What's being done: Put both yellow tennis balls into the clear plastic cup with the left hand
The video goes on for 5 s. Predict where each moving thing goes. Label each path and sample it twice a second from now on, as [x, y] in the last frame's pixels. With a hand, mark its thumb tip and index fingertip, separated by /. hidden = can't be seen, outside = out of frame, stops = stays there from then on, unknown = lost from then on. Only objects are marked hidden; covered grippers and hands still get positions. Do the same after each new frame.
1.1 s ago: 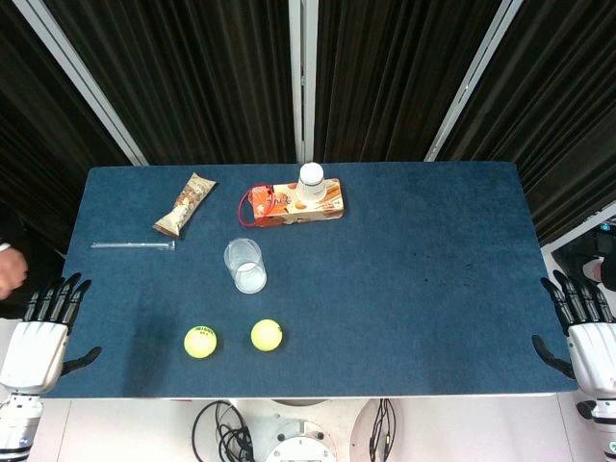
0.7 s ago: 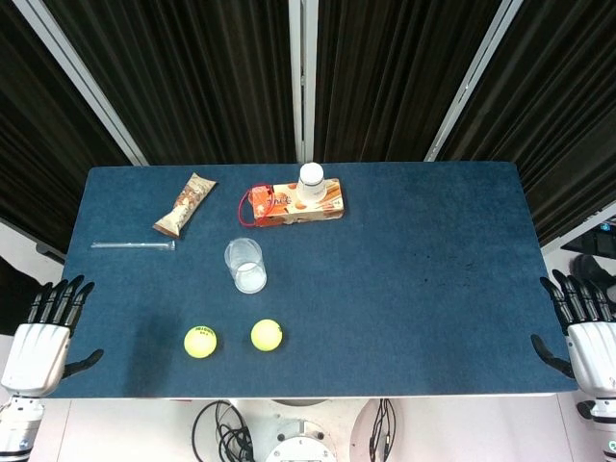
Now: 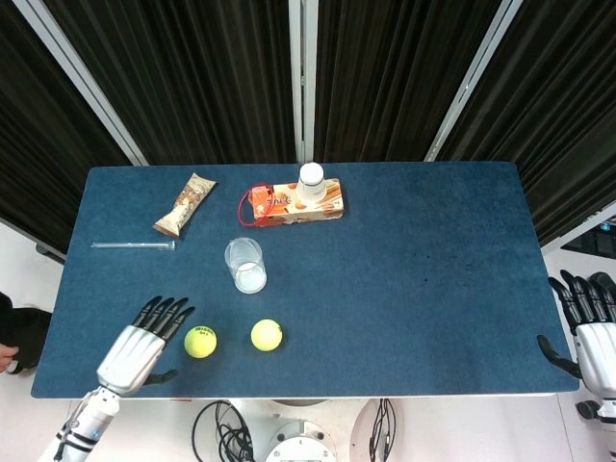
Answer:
yellow tennis ball: [200, 342] [200, 342] [200, 339] [201, 319] [224, 272] [244, 257] [245, 263] [247, 274] stops
left robot hand: [176, 372]/[194, 308] [193, 370]/[217, 311] [199, 359]/[213, 320] [204, 338]/[211, 303] [227, 291]/[236, 255] [246, 278]/[257, 242] [246, 275]/[258, 228] [252, 303]/[275, 245] [257, 348]/[289, 301] [251, 358]/[280, 315] [257, 359]/[279, 326]
right robot hand: [540, 336]/[550, 278] [548, 337]/[560, 278] [548, 338]/[560, 279] [548, 337]/[561, 278] [548, 336]/[561, 277] [552, 335]/[565, 278] [554, 334]/[569, 276] [551, 334]/[566, 276] [550, 335]/[564, 277] [557, 334]/[573, 276] [557, 335]/[573, 277]

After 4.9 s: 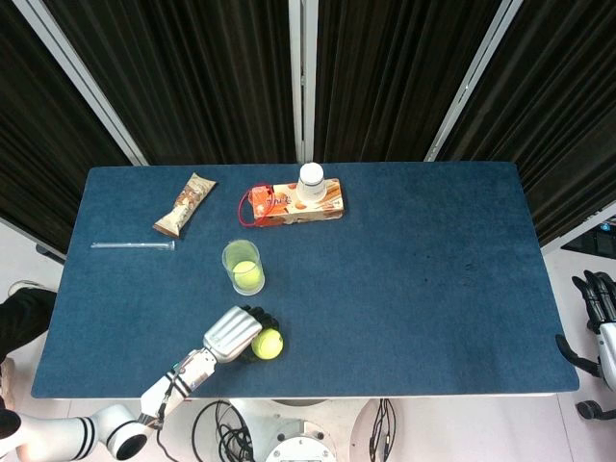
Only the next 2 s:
yellow tennis ball: [267, 344] [269, 341] [255, 294] [235, 244] [234, 247]
left robot hand: [256, 360]/[278, 327] [260, 355]/[280, 322] [248, 311]/[262, 275] [233, 262]/[238, 224] [232, 265]/[240, 229]
right robot hand: [557, 335]/[573, 277] [557, 335]/[574, 277] [555, 334]/[570, 276] [563, 334]/[580, 275] [567, 334]/[585, 275]

